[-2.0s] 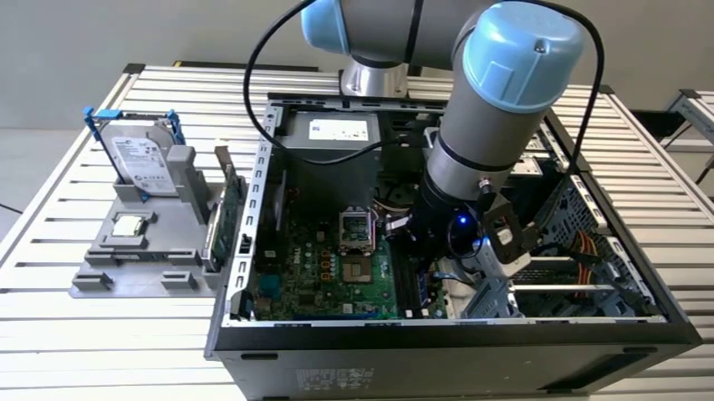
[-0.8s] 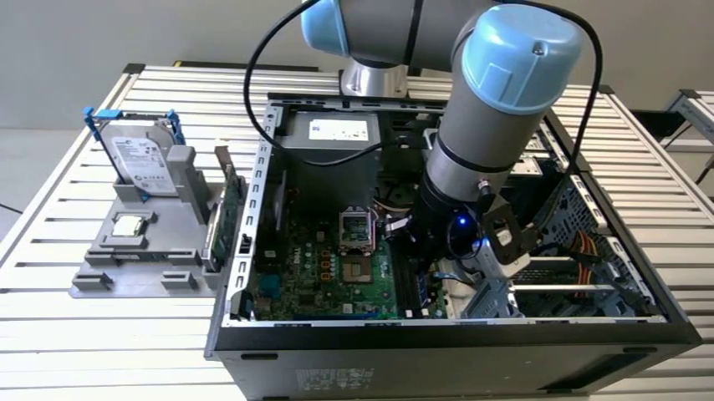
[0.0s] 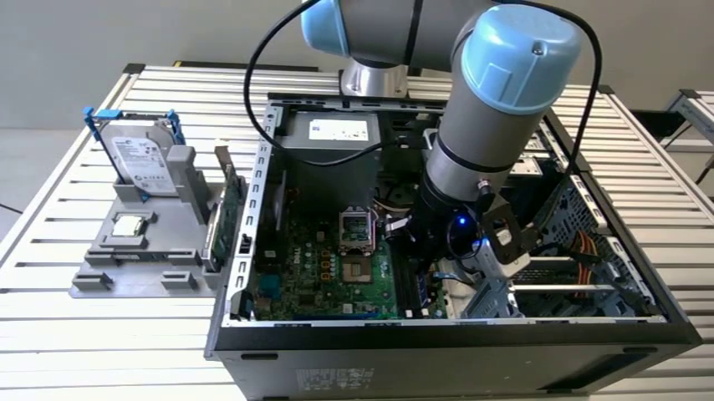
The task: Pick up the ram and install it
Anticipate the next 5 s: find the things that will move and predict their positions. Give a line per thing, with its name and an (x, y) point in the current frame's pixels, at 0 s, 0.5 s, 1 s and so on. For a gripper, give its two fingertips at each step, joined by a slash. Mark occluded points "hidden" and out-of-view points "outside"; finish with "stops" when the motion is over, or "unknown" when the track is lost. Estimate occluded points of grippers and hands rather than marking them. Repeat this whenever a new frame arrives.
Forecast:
gripper: (419, 268)/(419, 268) (419, 268)/(419, 268) (419, 269)/(419, 269) (419, 269)/(419, 269) (452, 264)/(391, 263) (454, 260)/(392, 259) (459, 251)/(394, 250) (457, 249)/(398, 248) (426, 253)/(426, 253) stops

